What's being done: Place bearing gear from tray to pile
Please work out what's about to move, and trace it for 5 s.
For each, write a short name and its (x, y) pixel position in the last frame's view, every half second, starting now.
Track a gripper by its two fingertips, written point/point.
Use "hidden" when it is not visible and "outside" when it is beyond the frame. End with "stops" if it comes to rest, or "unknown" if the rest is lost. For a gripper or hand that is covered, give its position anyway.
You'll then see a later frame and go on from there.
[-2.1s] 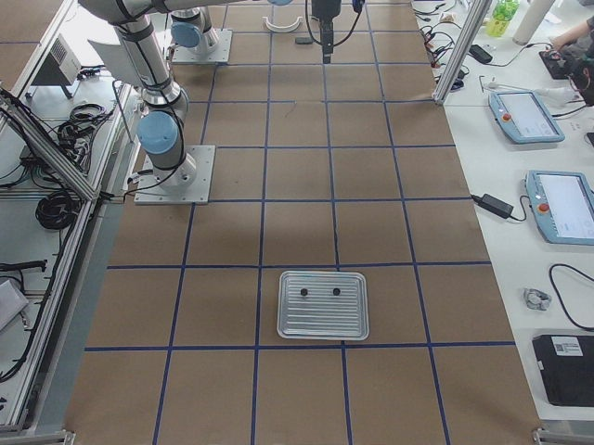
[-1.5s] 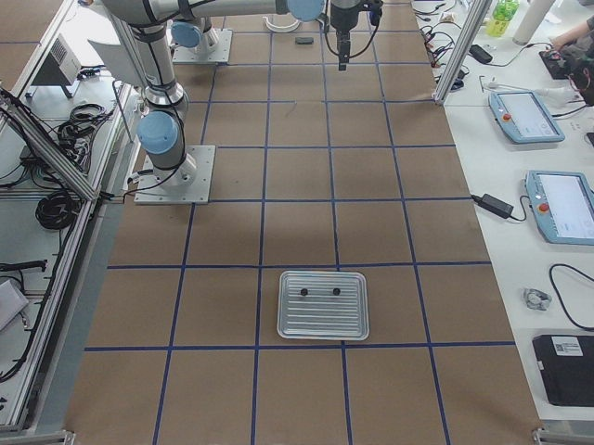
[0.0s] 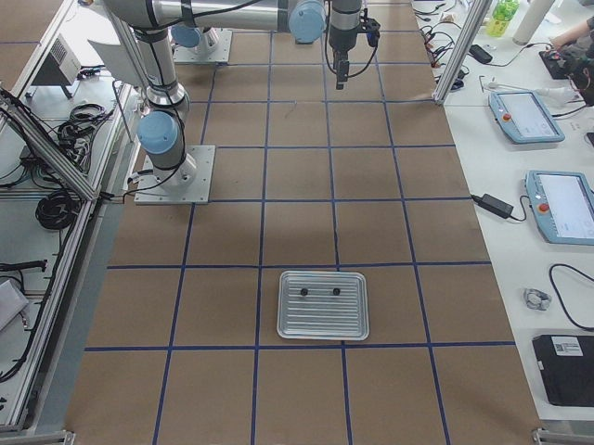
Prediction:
robot's right gripper: (336, 70)/(339, 89) (336, 69)/(339, 88) (337, 70)/(340, 89) (346, 99)/(347, 120) (343, 159)/(345, 185) (343, 219)/(348, 247) (342, 257)/(347, 285) (336, 269)/(343, 297) (332, 281)/(338, 306) (331, 285)/(335, 303) (332, 286)/(336, 302)

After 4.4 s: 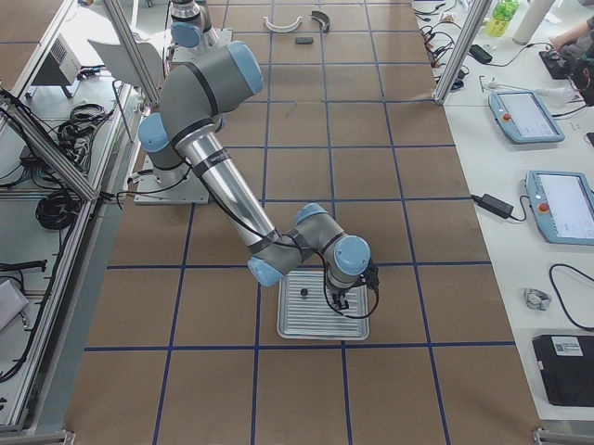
robot's right gripper: (331, 285)/(336, 304) (332, 286)/(336, 303) (333, 286)/(337, 301) (334, 286)/(337, 302) (334, 287)/(337, 301) (334, 288)/(337, 300) (335, 290)/(337, 297) (338, 276)/(340, 284) (347, 209)/(349, 215) (344, 139)/(344, 144) (331, 99)/(331, 104)

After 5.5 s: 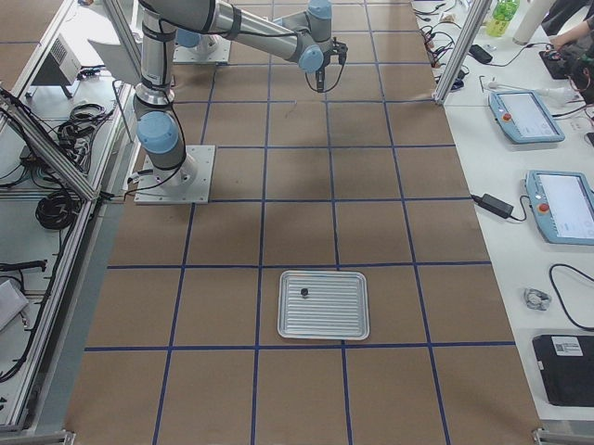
robot's left gripper: outside outside outside outside outside/(329, 7) (330, 33)/(331, 46) (320, 69)/(320, 83) (317, 81)/(317, 95) (319, 88)/(320, 101) (320, 90)/(321, 102) (319, 96)/(320, 101)
robot's right gripper: (320, 88)/(320, 92) (317, 92)/(317, 96) (318, 89)/(319, 100) (333, 96)/(338, 111) (338, 128)/(342, 146) (330, 174)/(331, 199) (308, 229)/(310, 257) (301, 267)/(301, 295) (303, 280)/(303, 306) stops

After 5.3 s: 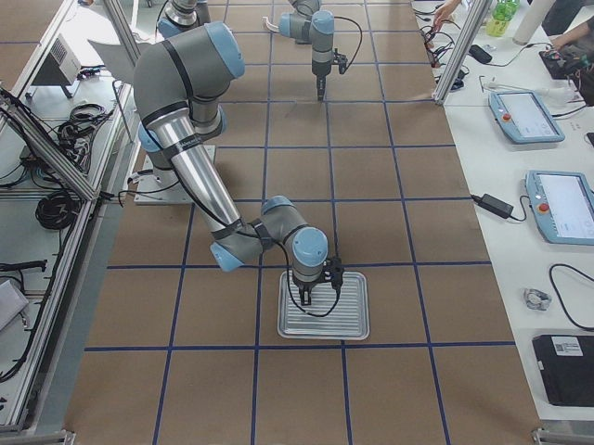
robot's left gripper: (320, 96)/(320, 100) (327, 85)/(327, 89) (336, 56)/(336, 59) (336, 28)/(336, 31) (322, 15)/(322, 18) (311, 25)/(311, 27) (305, 28)/(305, 31) (307, 22)/(306, 31) (311, 17)/(309, 28) (314, 17)/(313, 27) (316, 28)/(316, 39)
robot's right gripper: (304, 283)/(304, 302) (304, 288)/(304, 297) (305, 288)/(305, 295) (315, 275)/(316, 282) (340, 215)/(341, 221) (347, 151)/(348, 156) (330, 104)/(331, 108) (311, 86)/(311, 90) (307, 85)/(306, 90) (312, 83)/(313, 96) (334, 93)/(336, 109)

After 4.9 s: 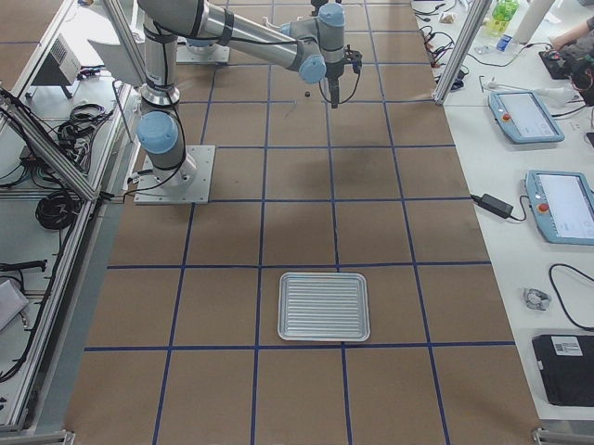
robot's left gripper: (316, 26)/(316, 36) (313, 46)/(314, 58) (305, 63)/(305, 76) (305, 73)/(305, 86) (305, 80)/(305, 92) (303, 84)/(304, 97) (303, 88)/(303, 100) (305, 94)/(305, 101) (306, 95)/(306, 99) (309, 91)/(309, 95) (319, 73)/(319, 77)
robot's right gripper: (332, 92)/(334, 107) (347, 75)/(347, 93) (333, 48)/(336, 64) (328, 60)/(332, 76) (333, 63)/(334, 81) (331, 61)/(332, 79) stops

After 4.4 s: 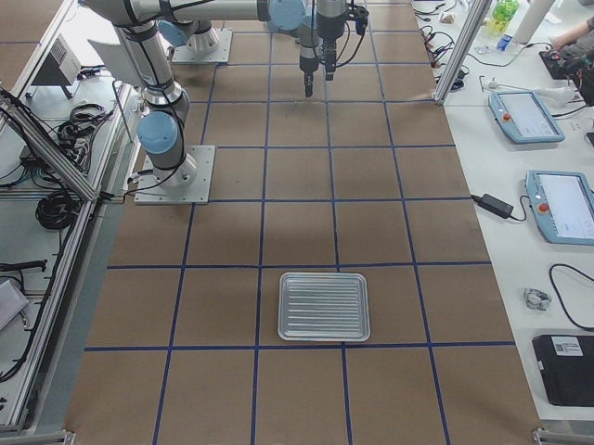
robot's left gripper: (308, 93)/(308, 97) (317, 79)/(317, 82) (321, 53)/(321, 57) (314, 36)/(313, 39) (302, 27)/(300, 31) (299, 26)/(297, 29) (301, 21)/(297, 30) (313, 11)/(311, 21) outside/(317, 4) outside outside

